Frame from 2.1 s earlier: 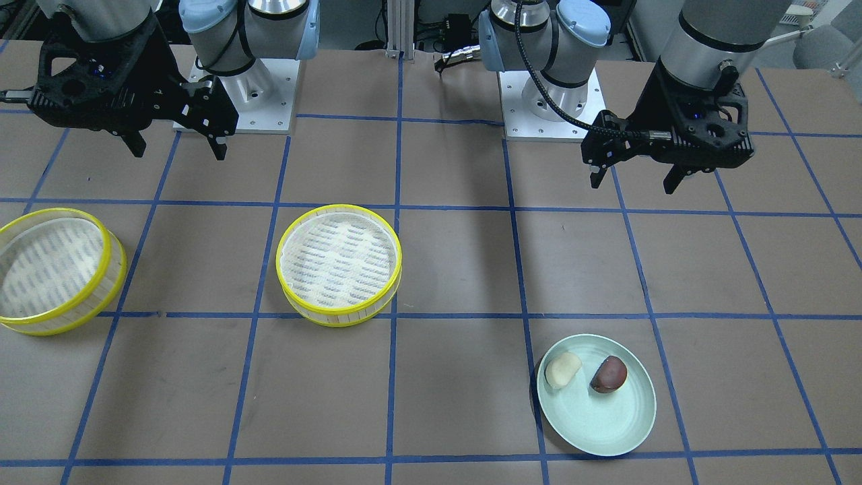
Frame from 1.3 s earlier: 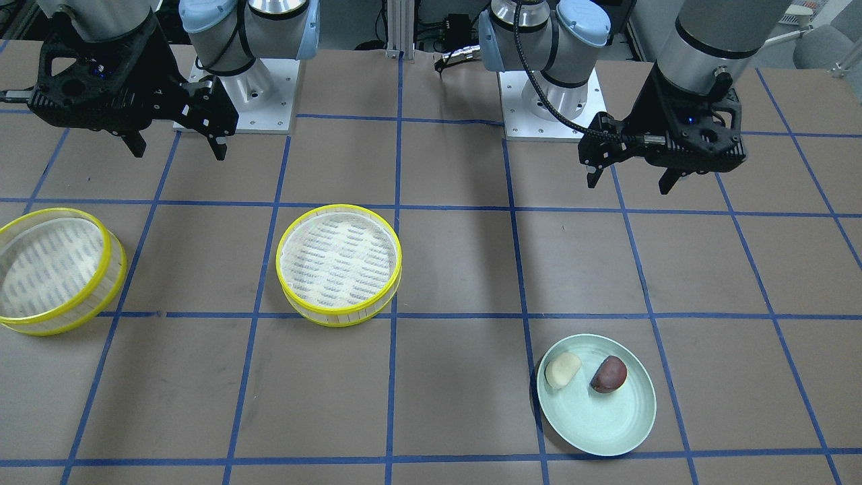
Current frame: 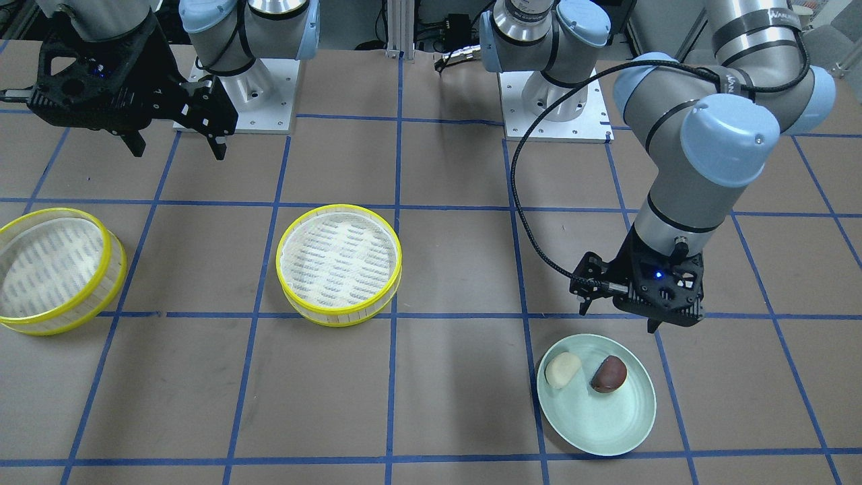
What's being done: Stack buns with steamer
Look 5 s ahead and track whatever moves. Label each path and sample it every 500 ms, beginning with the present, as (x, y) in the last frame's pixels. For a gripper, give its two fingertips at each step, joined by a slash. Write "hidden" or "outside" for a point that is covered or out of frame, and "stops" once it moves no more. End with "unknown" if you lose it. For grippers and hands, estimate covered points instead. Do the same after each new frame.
white bun: (563, 369) (563, 369) (564, 371) (566, 374) (568, 376) (572, 379) (553, 361) (456, 308) (392, 279) hidden hidden
yellow-rimmed steamer tier: (55, 271) (55, 271) (55, 271) (55, 271) (55, 271) (55, 271) (55, 271) (55, 271) (55, 271) (57, 270) (70, 261)
robot's left gripper: (646, 325)/(584, 309) (625, 362)/(571, 341) (593, 374)/(551, 353) (581, 375)/(553, 359) (576, 372)/(573, 370) (579, 374)/(576, 373) (570, 356)/(567, 356) (456, 296)/(453, 296) (375, 250)/(372, 249) (372, 239)/(369, 239) (387, 242)/(353, 241)
robot's right gripper: (219, 153)/(145, 151) (219, 153)/(145, 150) (216, 152)/(142, 149) (215, 152)/(141, 149) (215, 153)/(141, 149) (217, 156)/(143, 153) (170, 175)/(100, 176) (52, 221)/outside outside (7, 278)/outside outside

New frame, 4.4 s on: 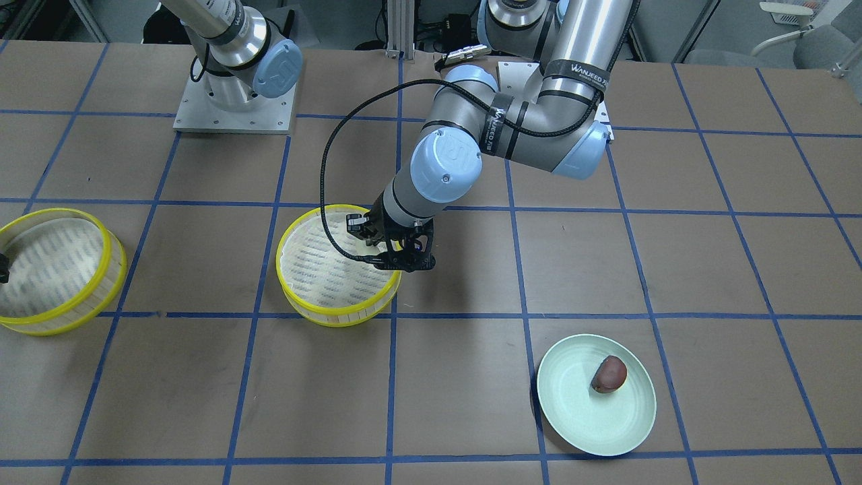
brown bun: (609, 375) (609, 375) (609, 375) (609, 375) (609, 375) (609, 375) (609, 375) hidden hidden hidden (556, 356)
yellow-rimmed steamer tier: (55, 271) (69, 262) (82, 252) (145, 247) (258, 246) (320, 247) (332, 248) stops
robot's left gripper: (372, 239)/(369, 239) (386, 242)/(354, 241) (403, 252)/(355, 252) (455, 285)/(406, 286) (564, 319)/(510, 317) (632, 342)/(576, 327) (645, 369)/(592, 349) (636, 383)/(586, 361) (621, 381)/(591, 367) (619, 383)/(609, 379) (588, 364)/(580, 363)
robot's right gripper: (6, 277)/outside outside (3, 265)/outside (70, 248)/(65, 248) (198, 232)/(193, 232) (264, 242)/(260, 242) (272, 243)/(267, 243) (275, 243)/(270, 243) (276, 243)/(271, 243) (280, 247)/(255, 246) (265, 194)/(196, 191)

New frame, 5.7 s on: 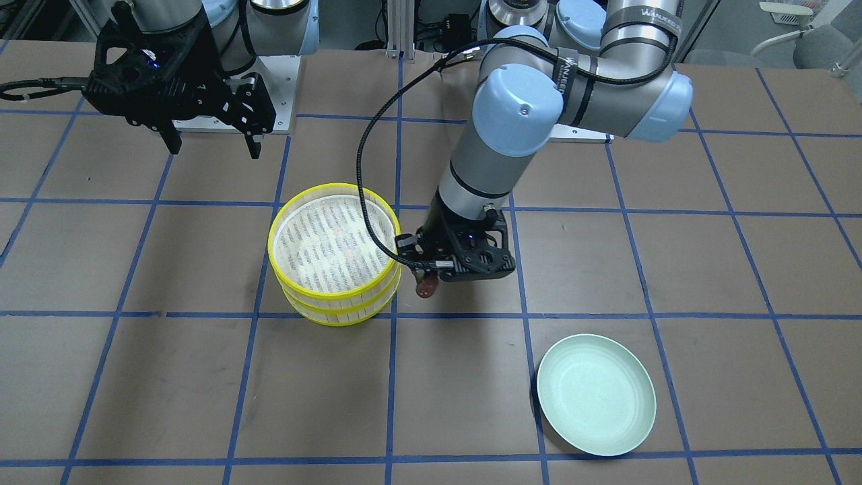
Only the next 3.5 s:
brown bun: (427, 282) (390, 257) (373, 248) (370, 248) stops
robot's left gripper: (428, 278)/(423, 278) (376, 241)/(371, 242) (383, 236)/(354, 240) (393, 230)/(345, 241) (425, 248)/(375, 258) (525, 261)/(469, 268) (622, 218)/(558, 222) (641, 178)/(576, 182)

